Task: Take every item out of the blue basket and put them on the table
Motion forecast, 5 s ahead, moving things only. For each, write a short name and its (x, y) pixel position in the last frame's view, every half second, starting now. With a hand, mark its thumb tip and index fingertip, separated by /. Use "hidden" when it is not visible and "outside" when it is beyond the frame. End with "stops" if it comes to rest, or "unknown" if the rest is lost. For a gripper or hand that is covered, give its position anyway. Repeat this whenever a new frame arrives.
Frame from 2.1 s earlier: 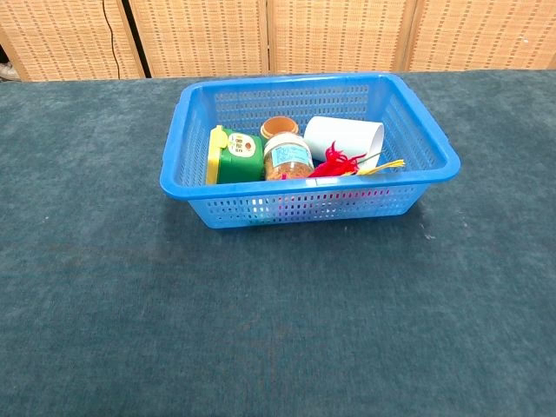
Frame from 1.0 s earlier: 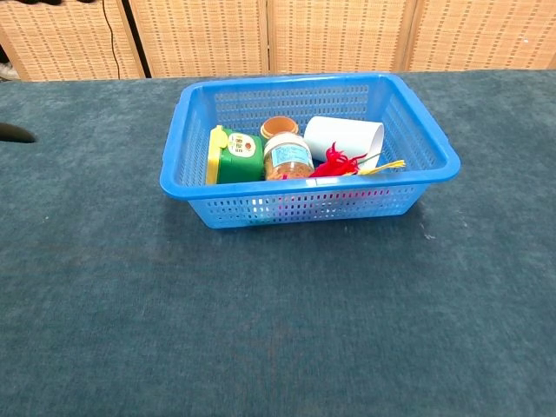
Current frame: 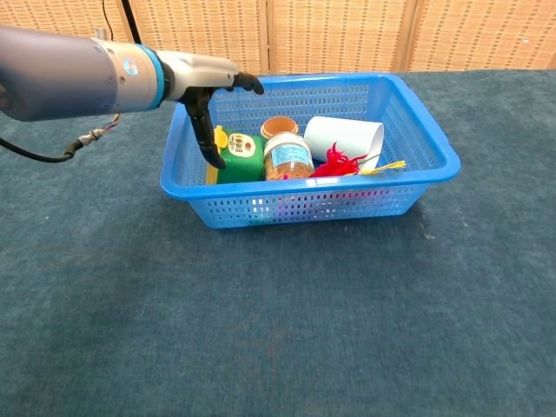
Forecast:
green box with yellow lid: (235, 159) (236, 159) (249, 152) (217, 75) (72, 58) (62, 145) (72, 170) stops
clear jar with blue label: (288, 162) (288, 162) (305, 161) (302, 160) (295, 161) stops
left robot hand: (222, 166)/(261, 91) (224, 185)/(264, 117) (244, 174)/(269, 120) (209, 99)/(234, 33) (70, 82)/(87, 14) (34, 138)/(44, 53) (9, 130)/(17, 25) outside outside outside outside
right robot hand: outside outside outside outside outside outside outside (468, 57)/(480, 4) (345, 108)/(343, 34) (345, 146)/(317, 80) (357, 161)/(327, 102)

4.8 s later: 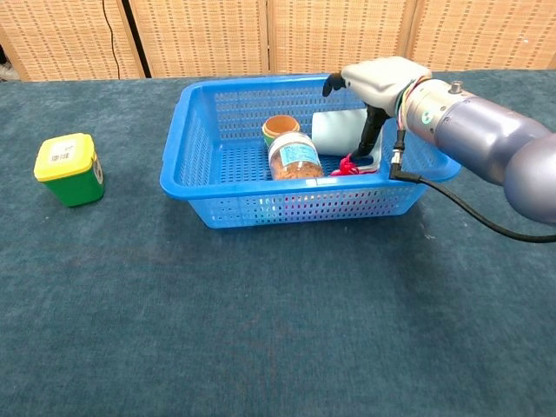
light blue mug: (348, 136) (347, 140) (341, 108) (415, 2) (480, 64) (519, 134) (518, 152) stops
right robot hand: (354, 157)/(325, 95) (363, 168)/(331, 114) (353, 136)/(326, 76) (421, 20)/(407, 0) (493, 87)/(472, 45) (519, 141)/(493, 73) (456, 109)/(431, 19) (367, 105)/(334, 15) (323, 145)/(262, 63) (341, 175)/(248, 133) (344, 176)/(258, 167)

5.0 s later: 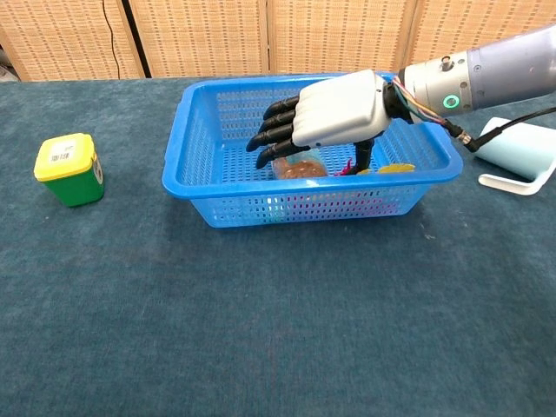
clear jar with blue label: (298, 161) (302, 159) (318, 148) (337, 84) (428, 30) (457, 76) (439, 109) (437, 117) stops
right robot hand: (344, 176)/(258, 167) (363, 159)/(276, 150) (359, 154)/(289, 148) (368, 99)/(305, 83) (446, 53)/(402, 18) (467, 102)/(435, 61) (449, 102)/(400, 41) (406, 115)/(343, 54) (368, 154)/(303, 101) (371, 175)/(303, 138) (369, 182)/(298, 151)

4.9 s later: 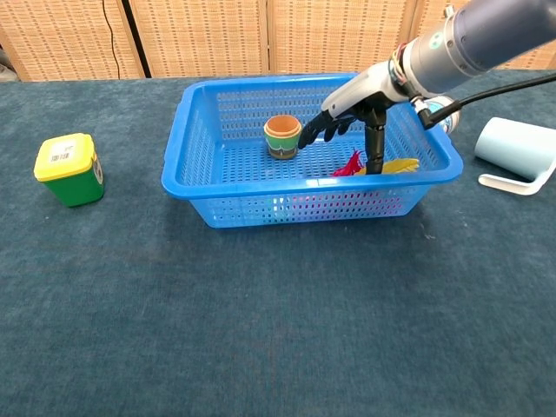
colorful feather shuttlecock: (342, 185) (342, 187) (331, 164) (340, 89) (426, 24) (470, 42) (461, 87) (464, 92) stops
left robot hand: outside outside outside outside outside outside outside (67, 107)/(89, 12) (199, 140)/(245, 55) (252, 164)/(280, 109) (273, 172)/(295, 122)
right robot hand: (372, 181)/(300, 147) (355, 187)/(290, 169) (327, 172)/(298, 155) (328, 100)/(317, 80) (411, 29)/(402, 13) (481, 35)/(476, 0) (509, 67)/(508, 0) outside outside outside outside

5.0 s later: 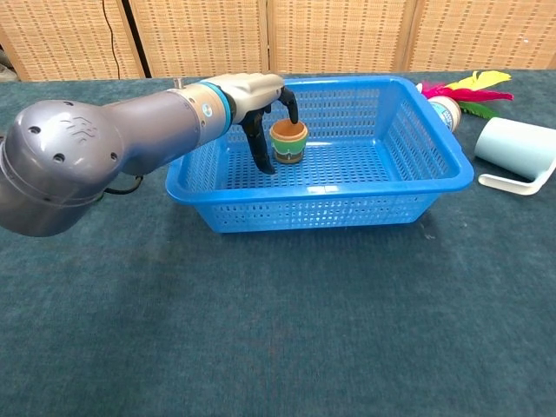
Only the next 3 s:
small green and orange cup: (288, 141) (292, 145) (304, 142) (323, 103) hidden (67, 42) (129, 108)
left robot hand: (273, 172)/(295, 122) (281, 178)/(298, 133) (288, 160)/(302, 127) (306, 124)/(318, 87) (149, 24)/(157, 14) (69, 54)/(65, 17) (113, 142)/(115, 76)

